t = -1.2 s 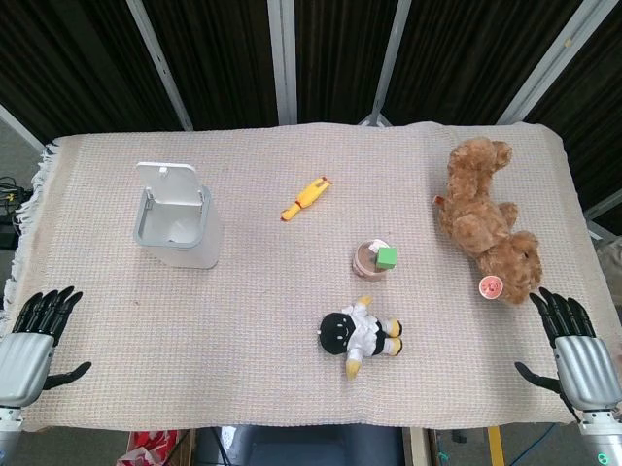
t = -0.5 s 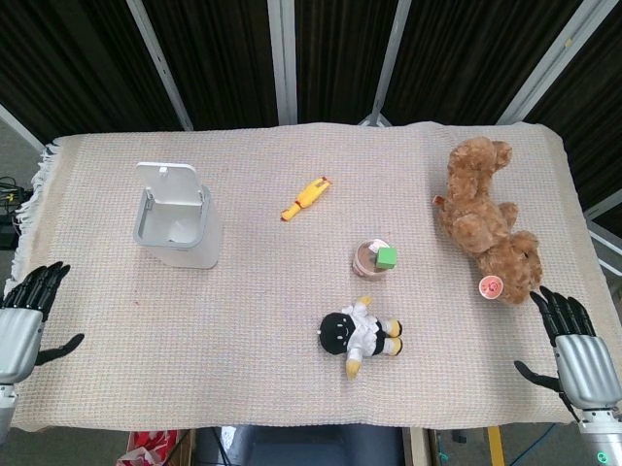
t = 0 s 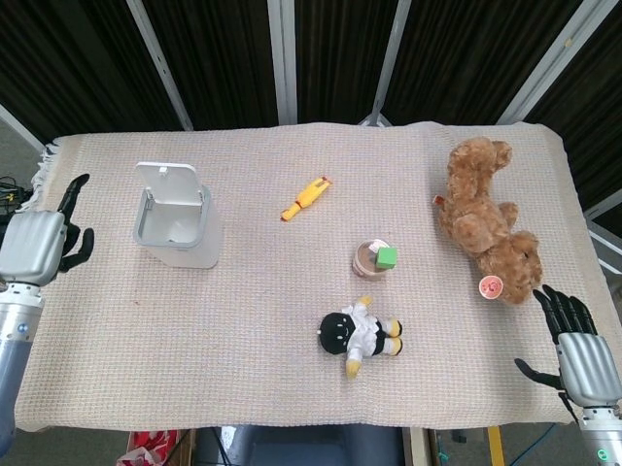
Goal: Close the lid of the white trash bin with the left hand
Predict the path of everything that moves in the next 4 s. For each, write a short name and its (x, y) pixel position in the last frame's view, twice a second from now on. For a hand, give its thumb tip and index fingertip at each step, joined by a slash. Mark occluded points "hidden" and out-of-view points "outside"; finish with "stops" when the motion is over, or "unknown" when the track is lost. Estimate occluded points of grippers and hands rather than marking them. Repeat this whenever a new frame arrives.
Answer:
left robot hand: (89, 229)/(88, 175) (138, 191)/(143, 145) (166, 181)/(174, 151) (161, 194)/(171, 173) (149, 211)/(161, 196) (152, 237)/(164, 223) (156, 249)/(170, 231) (157, 246)/(171, 222) (158, 270)/(155, 202)
right robot hand: (515, 359)/(534, 290) (517, 361)/(537, 291) (521, 361)/(542, 291) (521, 361)/(542, 291) (519, 361)/(540, 291) (520, 362)/(541, 291) (521, 363)/(542, 292) stops

